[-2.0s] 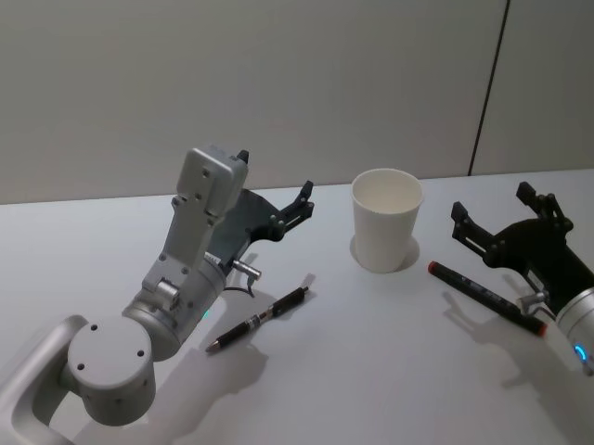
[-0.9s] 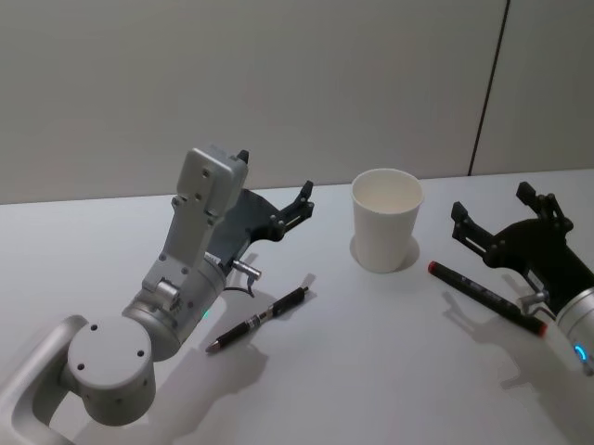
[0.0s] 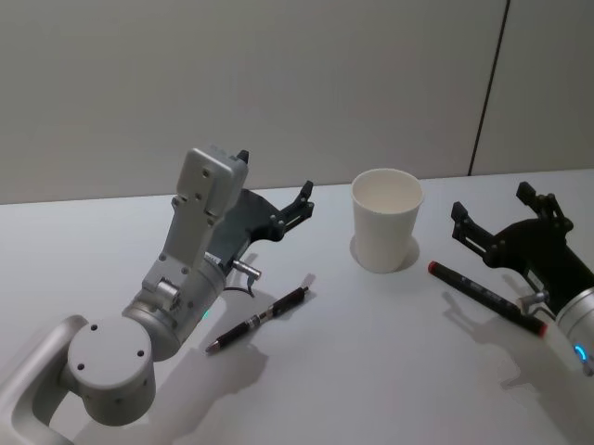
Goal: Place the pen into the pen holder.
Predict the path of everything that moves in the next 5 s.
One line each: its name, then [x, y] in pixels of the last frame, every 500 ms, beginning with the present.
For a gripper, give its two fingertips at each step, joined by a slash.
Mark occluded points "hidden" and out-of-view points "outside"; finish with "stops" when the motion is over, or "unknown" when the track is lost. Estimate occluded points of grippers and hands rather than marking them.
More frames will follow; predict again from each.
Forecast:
robot's right gripper: [456, 206]/[520, 186] [456, 206]/[520, 186] [449, 207]/[508, 182] [437, 208]/[490, 179] [434, 224]/[482, 197] [429, 248]/[472, 223] [423, 257]/[465, 232] [419, 268]/[460, 243] [419, 279]/[459, 253] [425, 276]/[451, 260] [436, 272]/[443, 267]

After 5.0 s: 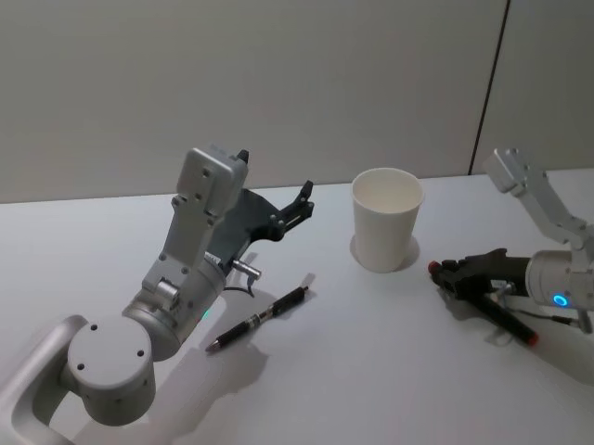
black marker with red ends: [484, 303] [486, 299] [491, 287] [511, 250] [528, 219] [533, 208] [525, 185] [484, 135] [424, 105] [382, 117] [371, 131]
robot's right gripper: [436, 272]/[443, 267] [436, 272]/[443, 267] [442, 257]/[450, 252] [467, 211]/[476, 206] [487, 174]/[497, 169] [494, 161]/[504, 155] [492, 143]/[502, 138] [465, 89]/[476, 83] [392, 53]/[402, 47] [349, 73]/[358, 66] [336, 85]/[345, 78]

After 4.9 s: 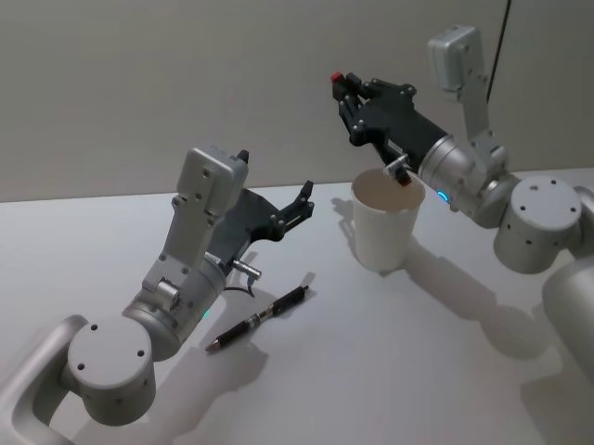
black marker with red ends: [371, 129] [371, 141] [371, 152] [373, 168] [378, 204] stops
robot's left gripper: [246, 156]/[306, 186] [246, 156]/[306, 187] [246, 156]/[306, 186] [246, 156]/[306, 187] [246, 156]/[306, 186] [246, 156]/[306, 186] [246, 156]/[306, 186] [246, 157]/[306, 187] [253, 178]/[309, 217] [260, 234]/[309, 278] [261, 297]/[306, 342]
robot's right gripper: [338, 85]/[347, 79] [335, 90]/[344, 84] [340, 108]/[348, 102] [337, 114]/[348, 107] [324, 122]/[357, 100] [323, 124]/[372, 92] [389, 119]/[443, 88] [447, 136]/[507, 108] [462, 142]/[524, 115] [466, 144]/[528, 117] [467, 145]/[530, 117]

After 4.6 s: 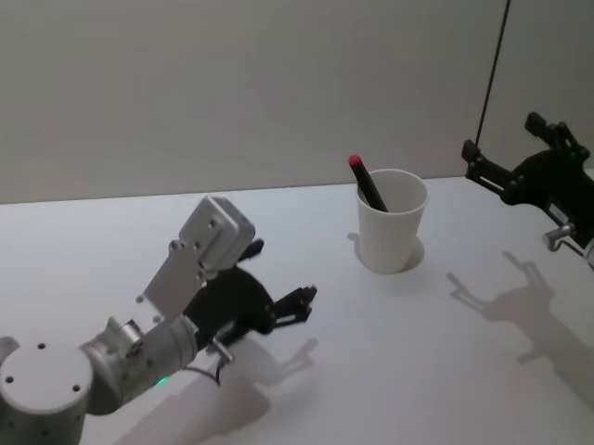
black retractable pen: hidden hidden hidden [258, 320] [258, 320] [258, 320] [258, 320] [259, 322] [260, 324] [258, 323] [248, 299]
robot's left gripper: [261, 246]/[309, 292] [259, 304]/[303, 349] [249, 300]/[292, 342] [244, 284]/[286, 325] [247, 296]/[288, 337] [242, 303]/[282, 343] [242, 309]/[279, 345] [250, 318]/[269, 336] [253, 326]/[259, 331] [253, 326]/[259, 331] [242, 298]/[248, 304]

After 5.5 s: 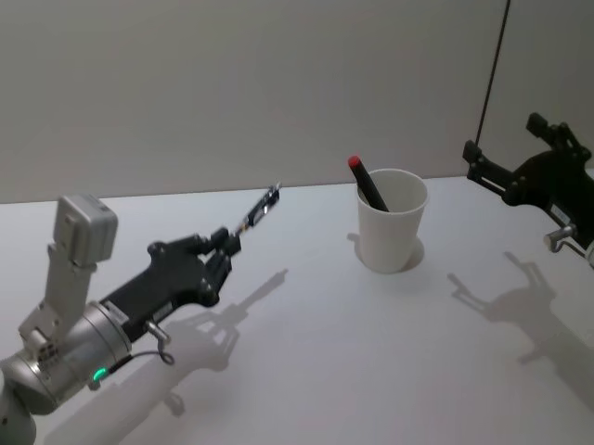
black retractable pen: [237, 234] [241, 160] [244, 122] [246, 109] [247, 106] stops
robot's left gripper: [229, 237]/[236, 243] [232, 163]/[241, 168] [236, 126]/[245, 132] [237, 115]/[246, 121] stops
robot's right gripper: [468, 145]/[530, 118] [468, 145]/[530, 117] [436, 141]/[494, 113] [386, 125]/[437, 99] [364, 112]/[411, 86] [363, 91]/[407, 79] [334, 80]/[370, 85] [277, 86]/[307, 99] [248, 71]/[275, 88] [244, 52]/[269, 72] [246, 53]/[272, 73]

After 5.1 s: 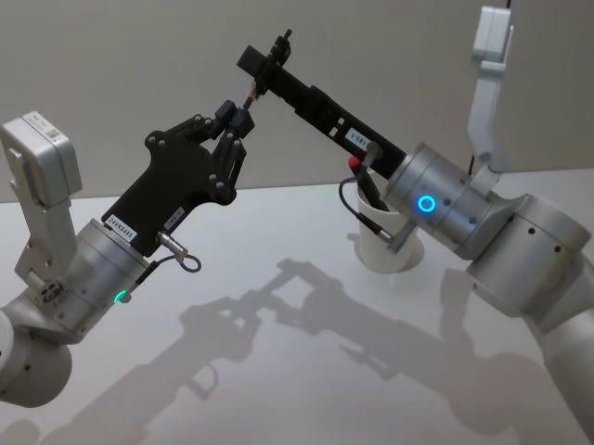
black retractable pen: [247, 104] [247, 104] [247, 104] [247, 104] [247, 104] [248, 104] [248, 104] [249, 105] [250, 104] [266, 96] [295, 83]
robot's left gripper: [238, 111]/[247, 117] [238, 111]/[247, 117] [238, 111]/[247, 117] [238, 111]/[247, 117] [238, 111]/[247, 117] [238, 111]/[247, 117] [238, 111]/[247, 117] [235, 107]/[252, 118] [223, 96]/[269, 125] [214, 93]/[276, 132] [214, 93]/[276, 132]
robot's right gripper: [246, 54]/[272, 73] [245, 54]/[272, 73] [241, 51]/[268, 70] [242, 50]/[268, 68] [248, 53]/[262, 63] [257, 59]/[260, 62] [257, 59]/[261, 62] [257, 59]/[261, 62] [257, 59]/[261, 62] [269, 52]/[274, 54] [330, 31]/[336, 32]

